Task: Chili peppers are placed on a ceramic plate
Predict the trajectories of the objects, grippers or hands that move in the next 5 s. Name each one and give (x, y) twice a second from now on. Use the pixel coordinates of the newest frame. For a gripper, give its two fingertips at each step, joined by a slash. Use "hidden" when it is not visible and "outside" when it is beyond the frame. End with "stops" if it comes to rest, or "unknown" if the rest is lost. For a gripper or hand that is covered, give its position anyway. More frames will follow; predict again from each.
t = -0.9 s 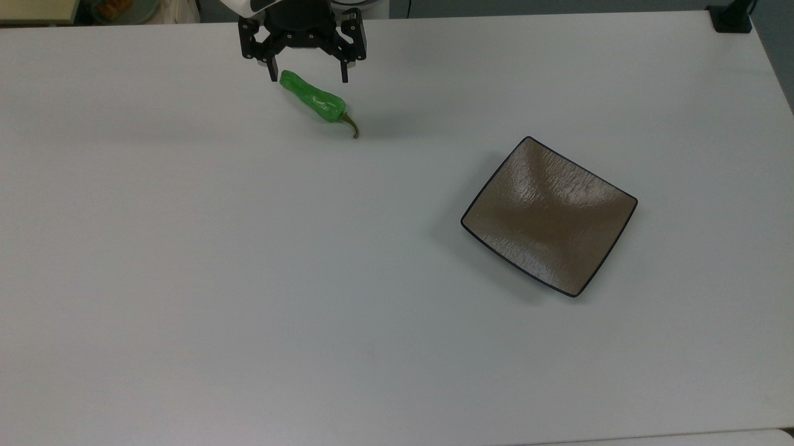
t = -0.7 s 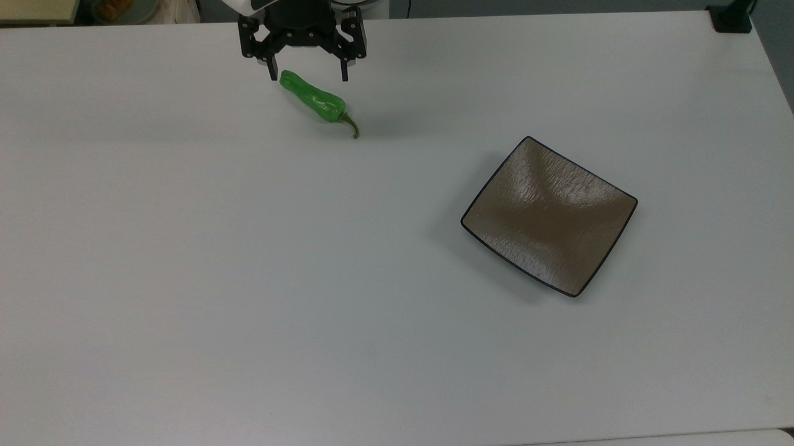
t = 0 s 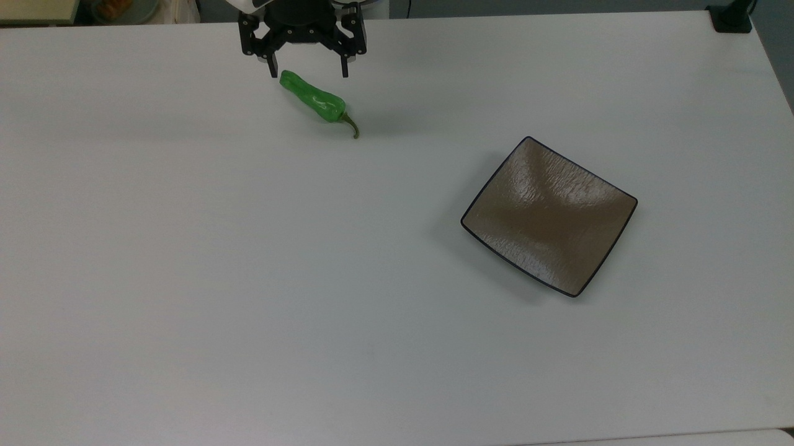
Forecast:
green chili pepper: (319, 100) (319, 100) (319, 100) (319, 100) (319, 100) (320, 101) (324, 104) (324, 106) (325, 112) (380, 108) (465, 135)
gripper: (277, 72)/(342, 72) (280, 76)/(340, 60) (289, 67)/(340, 41) (298, 74)/(344, 47) (303, 89)/(345, 63) (303, 105)/(341, 80) (313, 101)/(332, 88) (312, 101)/(330, 90) (309, 111)/(329, 100) (358, 114)/(382, 105) (453, 127)/(480, 119)

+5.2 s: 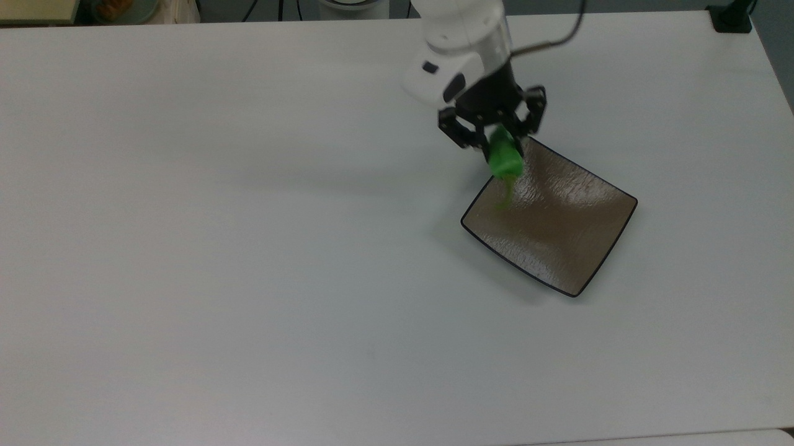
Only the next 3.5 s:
green chili pepper: (504, 152) (533, 203) (532, 221) stops
gripper: (490, 155)/(517, 151) (522, 198)/(549, 200) (511, 194)/(568, 197) (473, 142)/(531, 144) (388, 86)/(447, 84) (317, 62)/(381, 64) (284, 42)/(349, 44) (285, 42)/(350, 44)

